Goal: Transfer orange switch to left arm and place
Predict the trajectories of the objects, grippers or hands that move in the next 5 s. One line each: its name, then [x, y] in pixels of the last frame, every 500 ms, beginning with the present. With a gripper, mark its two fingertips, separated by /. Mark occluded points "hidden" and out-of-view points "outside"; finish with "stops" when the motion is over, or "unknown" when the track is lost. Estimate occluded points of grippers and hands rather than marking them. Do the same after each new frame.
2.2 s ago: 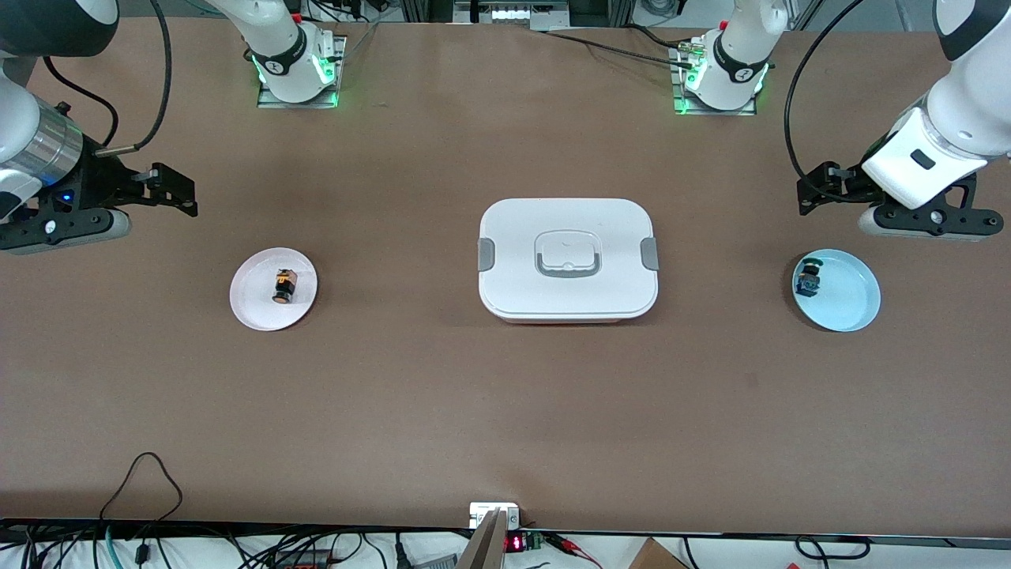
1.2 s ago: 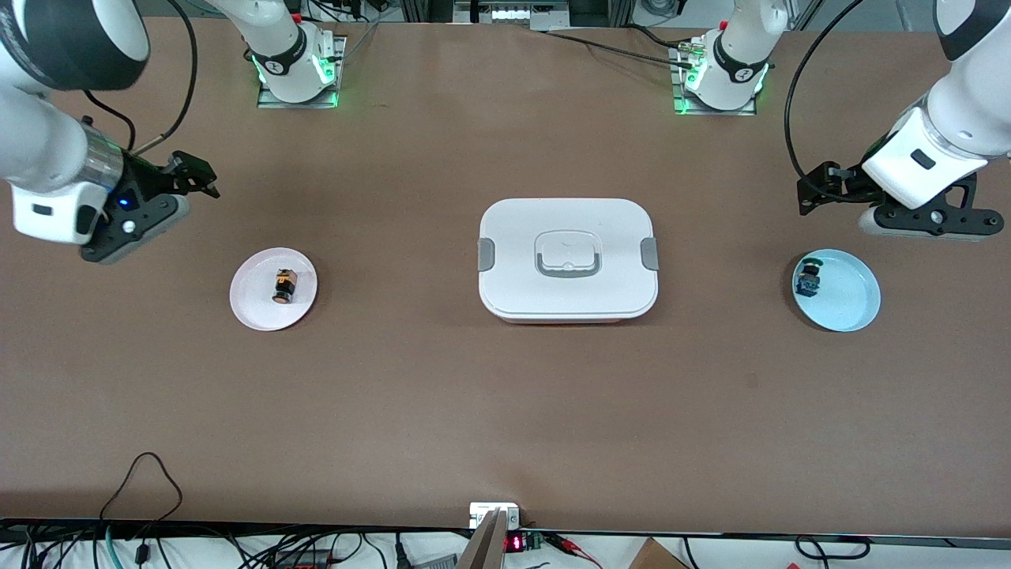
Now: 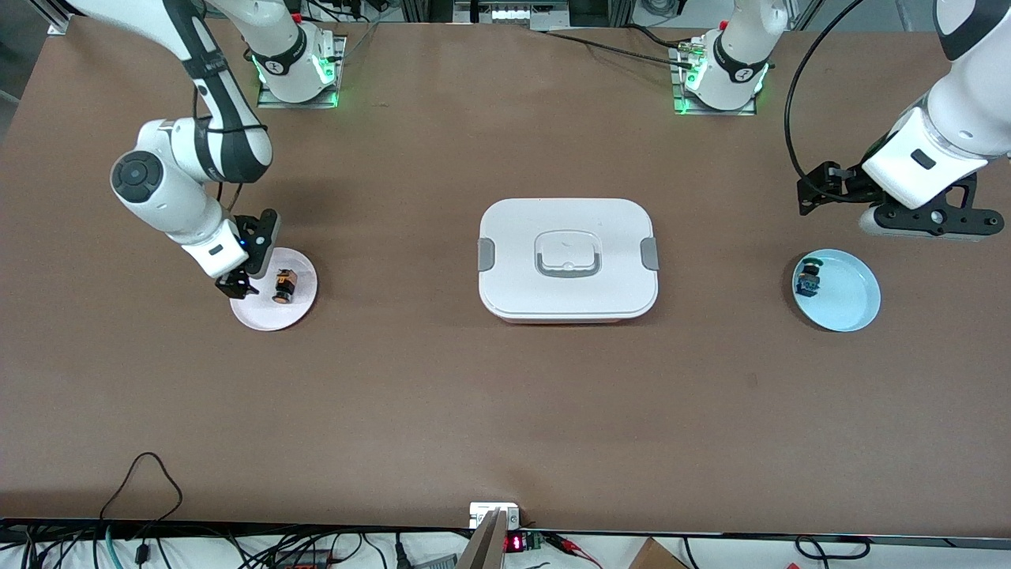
orange and black switch: [284, 286] [284, 286] [284, 286] [284, 286] [284, 286] hidden hidden [405, 259] [515, 227] [573, 207] [584, 207]
robot's left gripper: [803, 210]/[867, 214] [803, 210]/[867, 214] [803, 210]/[867, 214] [803, 210]/[867, 214] [803, 210]/[867, 214] [803, 210]/[867, 214] [803, 210]/[867, 214] [794, 208]/[855, 213] [768, 193]/[818, 201] [711, 192]/[738, 200] [662, 222]/[662, 226]
robot's right gripper: [252, 292]/[265, 253] [266, 304]/[277, 266] [272, 306]/[282, 268] [275, 309]/[285, 272] [279, 306]/[286, 278] [279, 310]/[286, 282] [293, 303]/[299, 269] [411, 276]/[417, 240] [513, 251]/[522, 208] [581, 229]/[591, 184] [584, 231]/[594, 186]

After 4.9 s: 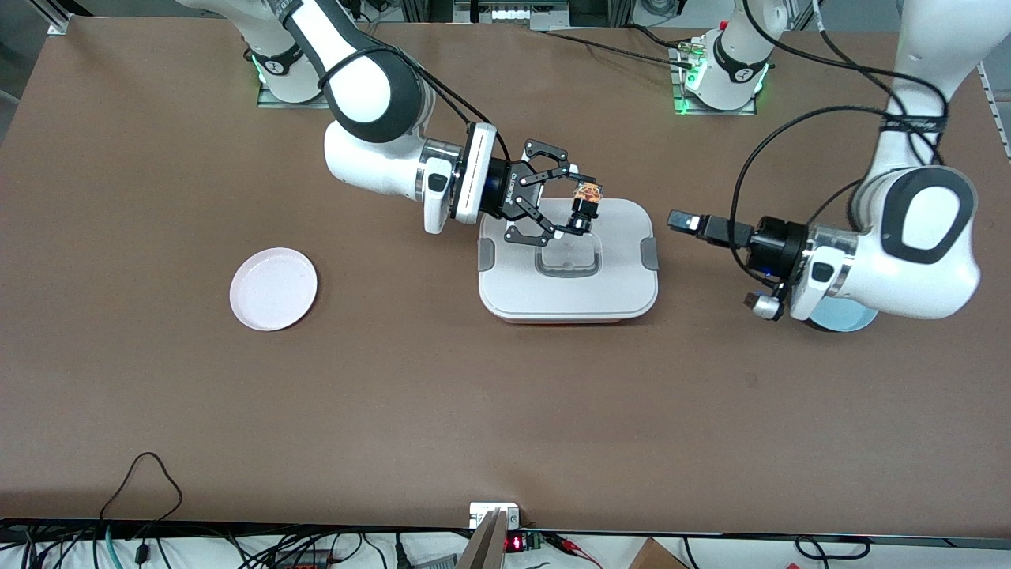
orange and black switch: [584, 207] [584, 207] [584, 207] [585, 207] [586, 207] [593, 209] [647, 210] hidden hidden hidden hidden
robot's left gripper: [670, 217]/[672, 222] [610, 220]/[612, 225] [593, 210]/[593, 211] [585, 204]/[585, 204] [585, 202]/[585, 203] [594, 203]/[594, 204] [648, 203]/[651, 209] [741, 213]/[749, 225] [844, 264]/[852, 280] [852, 290]/[853, 306] [871, 287]/[873, 302]
robot's right gripper: [584, 231]/[595, 185] [584, 231]/[594, 186] [584, 231]/[595, 186] [584, 232]/[595, 187] [585, 231]/[595, 186] [564, 251]/[580, 190] [499, 268]/[511, 201] [356, 269]/[361, 204] [190, 242]/[214, 185] [145, 223]/[191, 182] [119, 215]/[179, 197]

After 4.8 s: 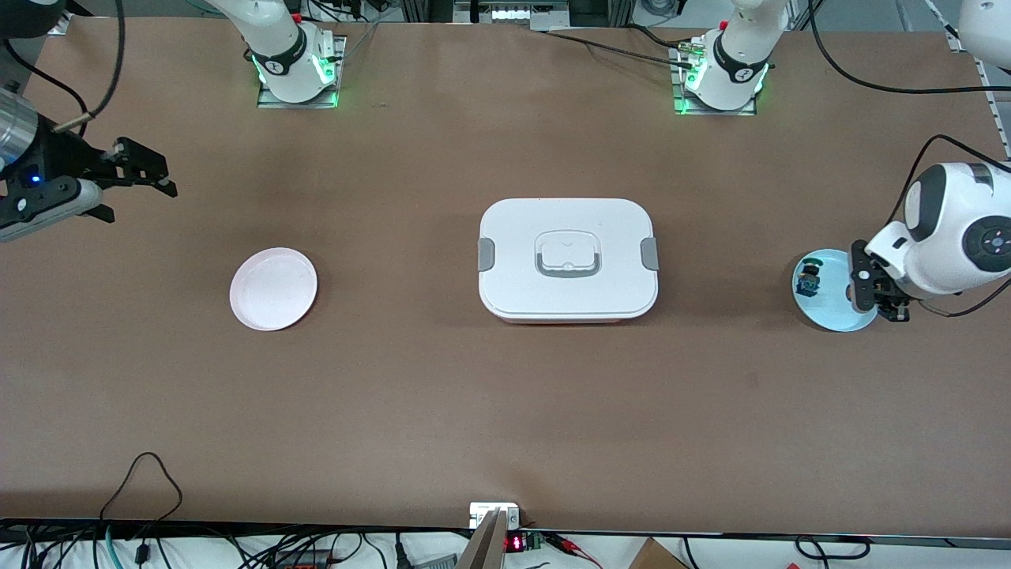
robot's left gripper: [872, 285]/[874, 301] [848, 288]/[849, 302] [851, 289]/[853, 303] [850, 283]/[852, 310] [860, 264]/[867, 309] [824, 231]/[854, 276] [785, 230]/[830, 265] [810, 224]/[864, 256] [838, 218]/[892, 236] [837, 190]/[897, 190] [842, 196]/[903, 203]

